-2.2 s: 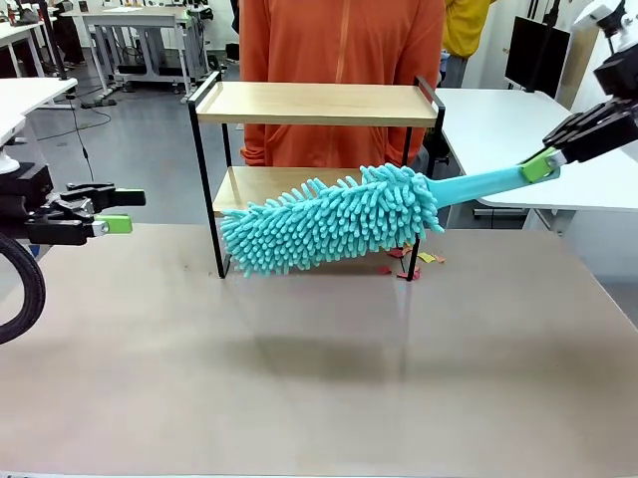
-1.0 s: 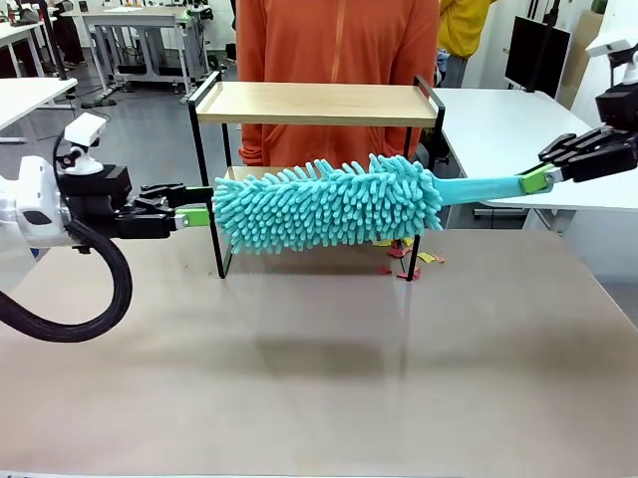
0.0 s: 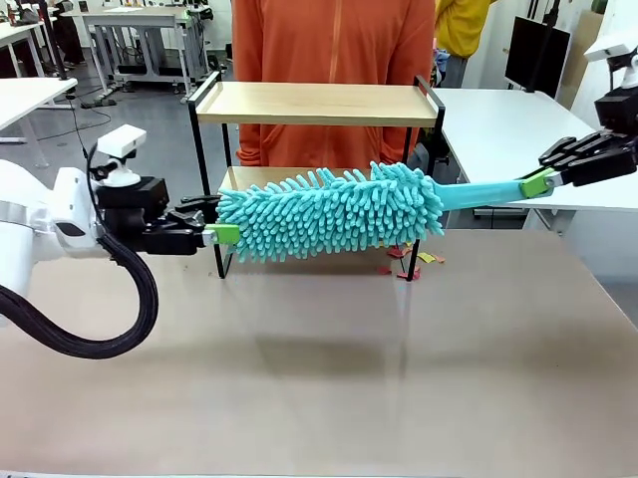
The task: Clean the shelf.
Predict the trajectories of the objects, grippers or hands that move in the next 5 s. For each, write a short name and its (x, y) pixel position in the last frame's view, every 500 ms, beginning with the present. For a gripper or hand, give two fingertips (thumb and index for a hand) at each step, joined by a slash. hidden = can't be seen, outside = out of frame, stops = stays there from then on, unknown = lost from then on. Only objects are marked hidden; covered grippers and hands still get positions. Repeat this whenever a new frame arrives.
turquoise microfiber duster: (370, 208) (372, 210) (372, 209) (372, 211) (373, 214) (370, 210) (360, 196) (351, 182) (297, 111) (92, 12) (68, 46)
robot's left gripper: (249, 234)/(261, 209) (291, 245)/(296, 221) (296, 235)/(299, 219) (298, 228)/(299, 223) (298, 233)/(300, 227) (299, 233)/(300, 228) (299, 234)/(300, 228) (299, 234)/(300, 228) (227, 122)/(226, 119) (73, 6)/(69, 8) (36, 55)/(27, 58)
robot's right gripper: (517, 190)/(522, 192) (519, 190)/(523, 192) (520, 190)/(524, 192) (519, 191)/(524, 193) (518, 190)/(530, 193) (543, 152)/(576, 156) outside outside stops

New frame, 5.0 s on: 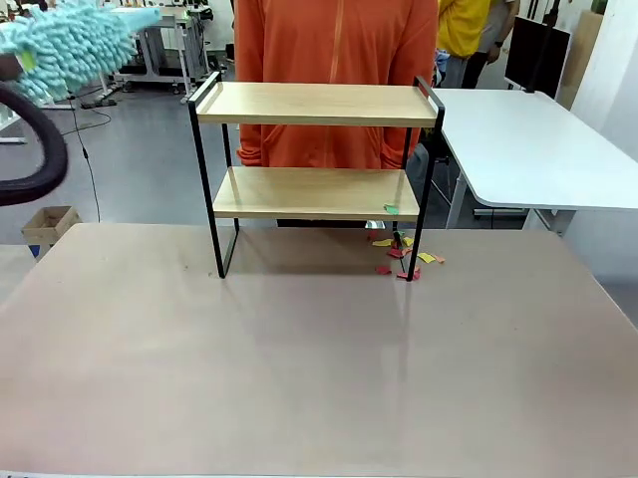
turquoise microfiber duster: (68, 46) (94, 121) (92, 123) (93, 123) (94, 122) (93, 121) (92, 119) (98, 124) (94, 138) (86, 154) (80, 167)
human hand: outside outside outside outside (155, 91)/(161, 110) (154, 91)/(161, 110) (154, 89)/(161, 109) (159, 93)/(165, 112) (152, 107)/(157, 123) (140, 124)/(144, 136) (132, 137)/(135, 146)
robot's left gripper: (36, 55)/(27, 58) (87, 127)/(79, 130) (83, 129)/(74, 131) (84, 130)/(75, 132) (84, 130)/(75, 132) (88, 128)/(64, 135) (55, 73)/(22, 95) outside outside outside outside

